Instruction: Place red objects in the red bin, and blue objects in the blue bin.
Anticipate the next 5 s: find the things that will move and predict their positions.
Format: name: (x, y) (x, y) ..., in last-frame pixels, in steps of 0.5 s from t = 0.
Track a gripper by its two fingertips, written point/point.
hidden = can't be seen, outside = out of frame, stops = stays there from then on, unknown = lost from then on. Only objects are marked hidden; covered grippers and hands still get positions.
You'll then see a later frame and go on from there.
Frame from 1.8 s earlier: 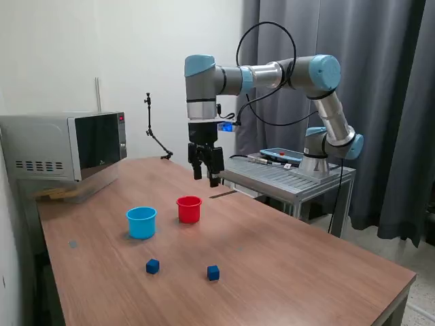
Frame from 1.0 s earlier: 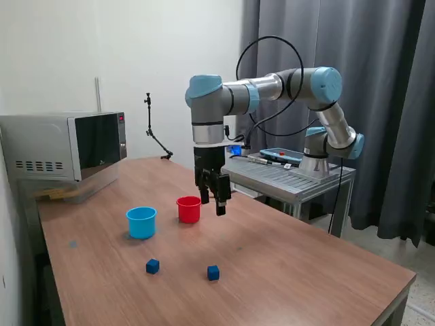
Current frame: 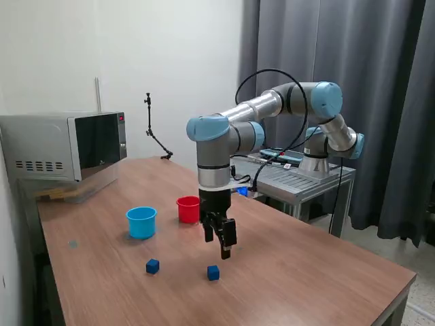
blue cube: (213, 273) (213, 273) (213, 273) (213, 273) (213, 273) (213, 273) (213, 273) (213, 273) (210, 257) (202, 238) (182, 221)
gripper: (211, 241)/(226, 257) (209, 251)/(222, 269) (207, 253)/(219, 272) (210, 258)/(225, 276) (211, 259)/(226, 277) (210, 260)/(224, 278) (213, 268)/(220, 276) (215, 273)/(215, 273) (213, 258)/(213, 258) (205, 239)/(205, 239) (185, 222)/(185, 222)

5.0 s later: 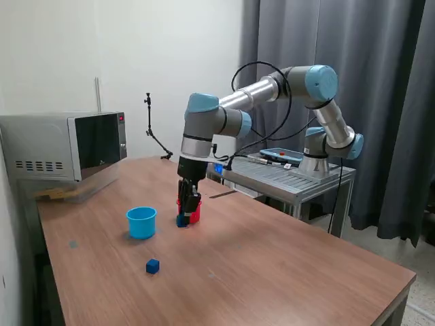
blue cube: (182, 221) (160, 202) (144, 192) (141, 197) (138, 201) (141, 206) (144, 209) hidden hidden hidden hidden
gripper: (185, 222)/(185, 222) (162, 204)/(162, 204) (146, 193)/(146, 193) (138, 192)/(138, 192) (138, 202)/(138, 202) (143, 208)/(143, 208) (145, 210)/(145, 210) (146, 204)/(143, 210) (146, 198)/(141, 209) (142, 192)/(137, 202) (140, 191)/(142, 201)

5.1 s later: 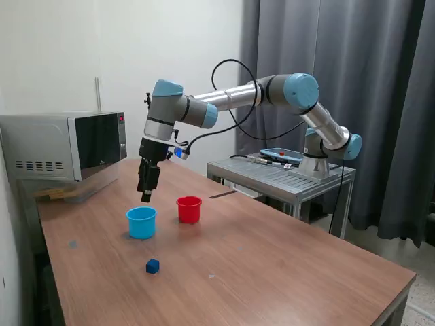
gripper: (140, 192)/(145, 202) (142, 196)/(155, 205) (143, 200)/(164, 207) (146, 210)/(172, 213) (143, 226)/(170, 227) (136, 234)/(161, 238) (136, 244)/(162, 248) (134, 249)/(160, 255) (139, 258)/(166, 263) (142, 261)/(169, 267) (142, 263)/(169, 269)

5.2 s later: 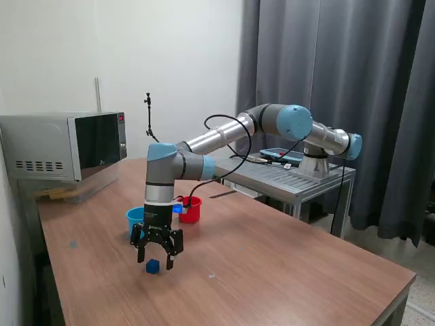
blue cube: (152, 266) (153, 267) (154, 267) (151, 257) (148, 240) (152, 218) (152, 207) (150, 201) (148, 196) stops
gripper: (142, 263)/(169, 269) (155, 271)/(155, 271) (154, 270)/(154, 270) (150, 263)/(150, 263) (147, 242)/(147, 242) (152, 220)/(152, 220) (152, 202)/(152, 202) (148, 196)/(148, 196) (145, 196)/(145, 196) (147, 199)/(147, 199) (146, 202)/(146, 202)

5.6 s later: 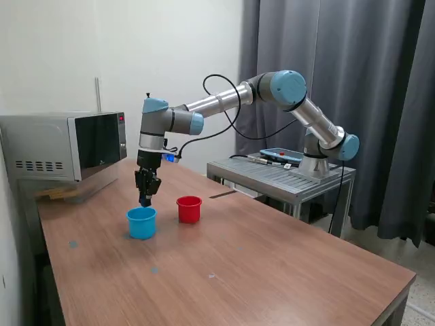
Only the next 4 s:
gripper: (144, 205)/(144, 205) (141, 202)/(147, 206) (139, 199)/(150, 207) (148, 193)/(159, 201) (170, 172)/(184, 179) (201, 143)/(216, 147) (222, 118)/(239, 120) (239, 94)/(257, 94) (256, 83)/(276, 83)

